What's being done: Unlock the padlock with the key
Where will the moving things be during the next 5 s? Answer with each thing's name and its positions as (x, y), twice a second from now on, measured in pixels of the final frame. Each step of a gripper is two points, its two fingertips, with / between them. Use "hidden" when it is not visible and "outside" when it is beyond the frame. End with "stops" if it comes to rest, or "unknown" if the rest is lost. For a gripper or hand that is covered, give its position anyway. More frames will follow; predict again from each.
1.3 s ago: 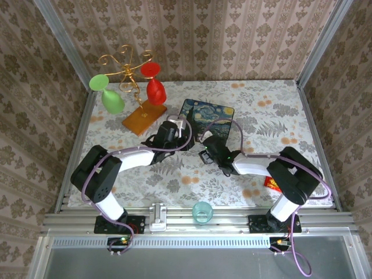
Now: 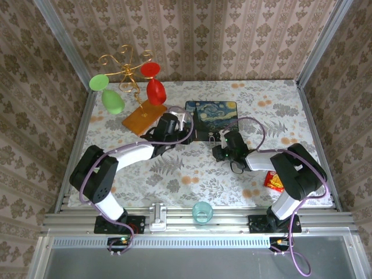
Starry Night tin box: (212, 121) (212, 119) (212, 117) (209, 115) (205, 115) (201, 114) (201, 113) (200, 112) (196, 114) (191, 116) (189, 115)
brass padlock: (212, 143) (210, 142) (208, 141) (209, 138) (212, 135) (215, 135) (221, 143) (227, 151) (231, 155) (234, 154) (235, 152)
robot's left gripper: (192, 133)/(195, 133) (206, 120)/(210, 122) (203, 122)/(207, 125) (202, 122)/(205, 124) (201, 122)/(203, 124) (202, 123)/(204, 124) (200, 127)/(202, 129) (193, 127)/(201, 136) (176, 127)/(186, 136) (174, 129)/(186, 137) (174, 132)/(187, 141)
robot's right gripper: (214, 150)/(216, 150) (210, 149)/(211, 149) (205, 143)/(206, 144) (206, 141)/(207, 142) (203, 133)/(204, 134) (217, 124)/(218, 126) (216, 132)/(217, 133) (222, 149)/(224, 151) (227, 156)/(230, 158) (232, 158)/(237, 160) (235, 157)/(242, 158)

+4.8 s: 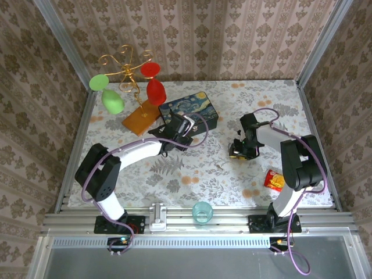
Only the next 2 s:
robot's left gripper: (174, 131)/(186, 139) (171, 130)/(186, 140) (168, 127)/(185, 139) (142, 129)/(163, 136) (112, 138)/(133, 138)
robot's right gripper: (232, 156)/(239, 157) (234, 156)/(244, 157) (235, 144)/(255, 146) (255, 136)/(277, 138) (252, 129)/(272, 131)

